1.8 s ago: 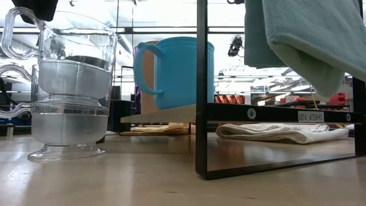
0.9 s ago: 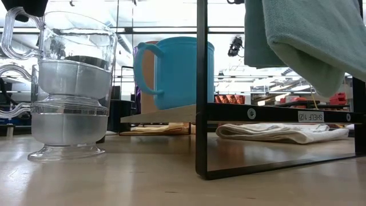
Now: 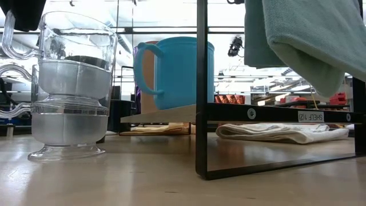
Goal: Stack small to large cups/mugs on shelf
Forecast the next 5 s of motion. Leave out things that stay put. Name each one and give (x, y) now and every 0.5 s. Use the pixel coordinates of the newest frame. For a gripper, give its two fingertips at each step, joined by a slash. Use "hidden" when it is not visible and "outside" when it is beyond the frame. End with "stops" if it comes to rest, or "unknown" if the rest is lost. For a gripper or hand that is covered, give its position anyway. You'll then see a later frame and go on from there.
clear plastic footed mug: (72, 60) (75, 60) (78, 60) (84, 39) (89, 27) (96, 11) (132, 3) (176, 5) (202, 4) (222, 3) (225, 15)
clear plastic footed mug: (65, 111) (68, 110) (71, 110) (73, 111) (77, 111) stops
robot's left gripper: (22, 32)/(28, 31) (33, 34)/(38, 34) (30, 32)/(34, 32) (44, 2)/outside outside outside outside outside outside outside outside

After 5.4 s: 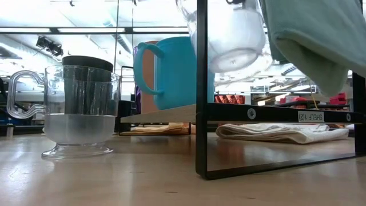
clear plastic footed mug: (224, 27) (210, 38) (208, 49) (210, 55) stops
robot's left gripper: outside (177, 10)/(181, 7) (171, 27)/(175, 25) (170, 27)/(182, 17) (170, 20)/outside outside outside outside (130, 0)/outside outside outside
robot's right gripper: (243, 33)/(244, 35) (243, 33)/(244, 35) (243, 33)/(244, 35) (243, 33)/(244, 35) (243, 33)/(244, 35) (243, 33)/(244, 35) (243, 33)/(244, 35) (243, 33)/(244, 35) (244, 33)/(246, 36) (247, 54)/(250, 56) (224, 18)/(228, 22)

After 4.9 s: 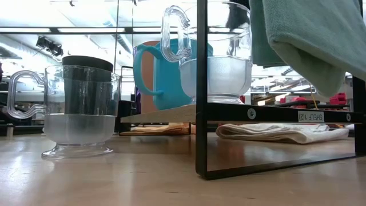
robot's left gripper: outside outside outside outside outside (78, 36)/(80, 31) (80, 38)/(84, 32) (62, 46)/(72, 44) (63, 58)/(73, 55) (67, 61)/(75, 59) (71, 73)/(78, 71)
robot's right gripper: (226, 27)/(230, 31) (230, 19)/(233, 24) (230, 20)/(233, 24) (230, 20)/(233, 24) (229, 19)/(232, 23) (229, 17)/(231, 21) (229, 12)/(231, 16) (229, 6)/(231, 11) stops

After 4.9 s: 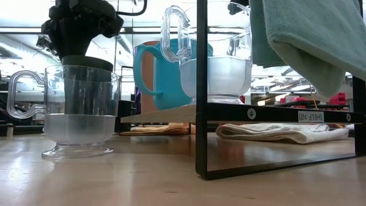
dark green cup: (88, 97) (88, 97) (88, 97) (91, 60) (129, 13) (134, 13) (146, 11) (161, 16) (161, 35) stops
robot's left gripper: (69, 72)/(76, 70) (78, 73)/(81, 72) (83, 73)/(83, 73) (87, 39)/(87, 39) (117, 0)/(117, 0) (129, 11)/(129, 11) outside (148, 6)/(148, 6) (146, 16)/(146, 16) stops
robot's right gripper: (229, 6)/(231, 11) (229, 6)/(231, 11) (229, 6)/(230, 11) (229, 7)/(231, 12) outside outside outside stops

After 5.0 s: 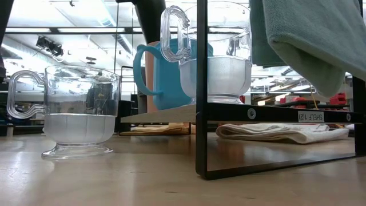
dark green cup: (160, 34) (155, 24) (182, 24) (197, 40) (196, 49) (190, 62) hidden hidden hidden hidden hidden
robot's left gripper: (145, 15)/(145, 15) (142, 10)/(142, 10) (161, 3)/(161, 3) (179, 12)/(179, 12) (186, 30)/(186, 30) (185, 37)/(185, 37) (186, 49)/(186, 49) (182, 54)/(182, 54) (182, 55)/(182, 55) (184, 63)/(184, 63) (183, 67)/(183, 67)

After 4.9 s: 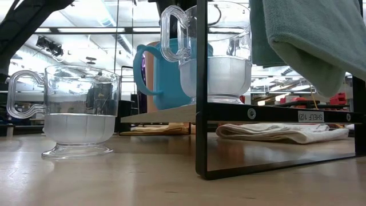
robot's left gripper: (183, 67)/(183, 67) (181, 67)/(181, 67) (179, 68)/(179, 68) (180, 73)/(180, 73) (179, 73)/(181, 72) (181, 59)/(185, 55) (188, 1)/outside outside outside outside outside
robot's right gripper: outside outside outside outside outside outside outside (222, 28)/(220, 33) (218, 55)/(216, 59) (218, 60)/(216, 65) (231, 81)/(230, 84)

